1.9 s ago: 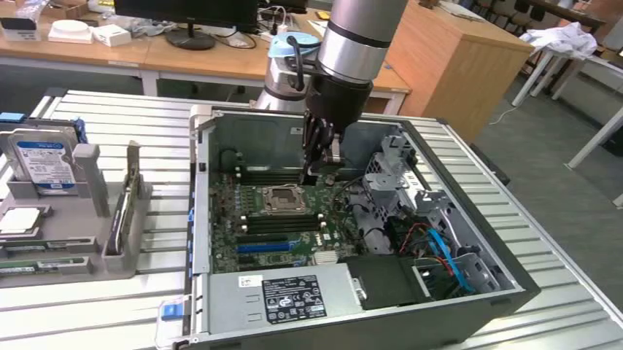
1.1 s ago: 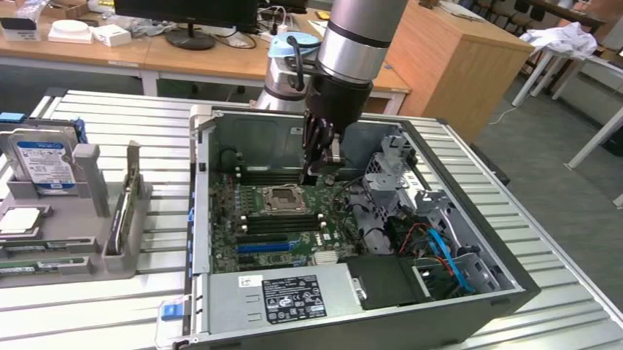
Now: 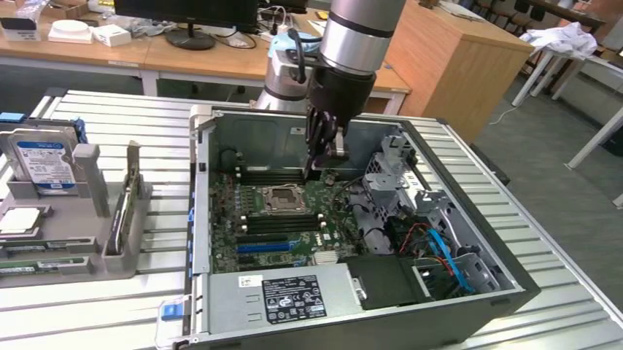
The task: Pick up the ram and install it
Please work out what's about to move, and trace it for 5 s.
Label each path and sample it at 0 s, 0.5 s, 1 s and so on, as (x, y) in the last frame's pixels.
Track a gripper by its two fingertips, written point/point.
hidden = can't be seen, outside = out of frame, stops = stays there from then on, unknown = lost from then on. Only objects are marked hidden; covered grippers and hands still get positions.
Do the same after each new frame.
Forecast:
gripper: (311, 178)/(311, 178) (313, 174)/(313, 174) (316, 169)/(316, 169) (319, 163)/(320, 163) (322, 158)/(322, 158) (322, 158)/(322, 158) (321, 162)/(321, 162) (319, 166)/(319, 166) (318, 171)/(318, 171) (316, 175)/(317, 175) (315, 180)/(315, 180)

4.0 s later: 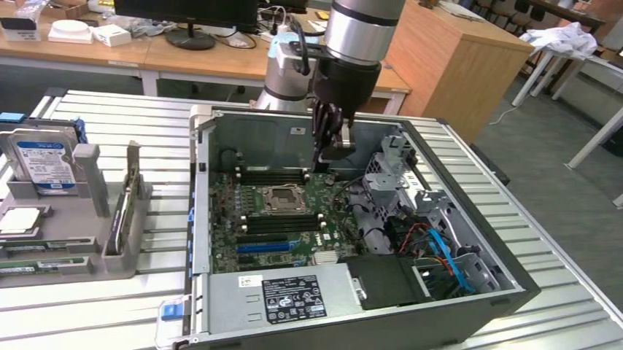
gripper: (318, 171)/(318, 171) (316, 175)/(317, 175) (315, 180)/(315, 180) (314, 184)/(314, 184) (313, 188)/(313, 188) (311, 192)/(311, 192) (310, 196)/(310, 196) (309, 200)/(309, 200) (308, 202)/(308, 203) (308, 202)/(308, 202) (310, 194)/(310, 194)

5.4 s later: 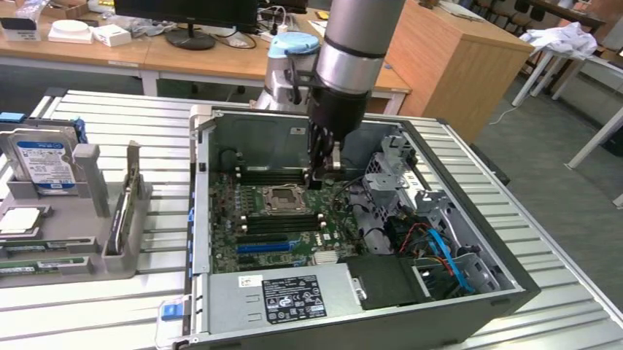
gripper: (313, 187)/(313, 187) (316, 178)/(316, 178) (319, 168)/(319, 168) (322, 157)/(322, 157) (324, 148)/(324, 148) (325, 148)/(325, 148) (323, 152)/(323, 153) (328, 154)/(328, 154) (341, 154)/(341, 154) (355, 154)/(355, 154) (368, 154)/(368, 154)

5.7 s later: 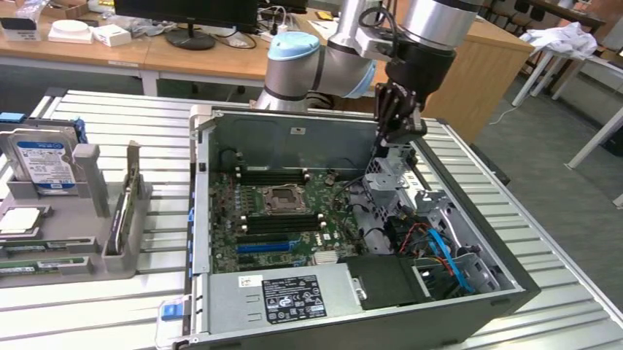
gripper: (378, 155)/(378, 155) (369, 155)/(369, 155) (356, 155)/(356, 155) (342, 154)/(342, 155) (328, 154)/(328, 154) (321, 154)/(321, 154) (321, 154)/(321, 154) (321, 154)/(321, 154) (321, 154)/(321, 154) (317, 154)/(317, 154) (302, 154)/(302, 154)

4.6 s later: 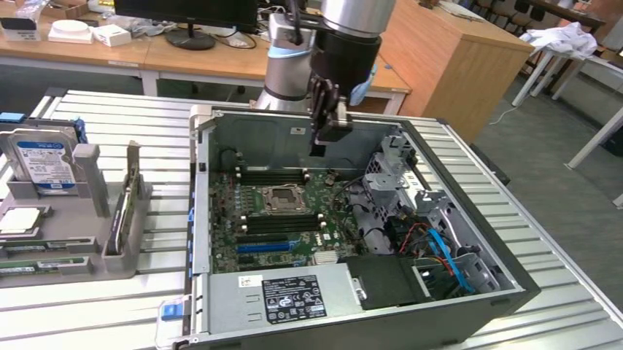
gripper: (314, 154)/(314, 154) (300, 154)/(300, 154) (291, 153)/(291, 153) (281, 146)/(281, 146) (264, 144)/(264, 144) (247, 143)/(247, 144) (230, 143)/(230, 143) (212, 143)/(212, 143) (194, 142)/(194, 142) (174, 142)/(174, 142) (154, 141)/(154, 141)

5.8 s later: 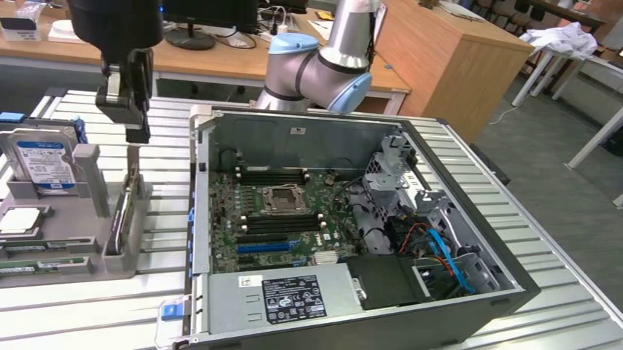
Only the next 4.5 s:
gripper: (139, 141)/(139, 141) (148, 141)/(147, 141) (168, 140)/(168, 141) (187, 140)/(187, 140) (206, 140)/(206, 140) (224, 141)/(224, 141) (241, 141)/(241, 141) (257, 141)/(257, 141) (272, 142)/(272, 142) (286, 142)/(286, 142)

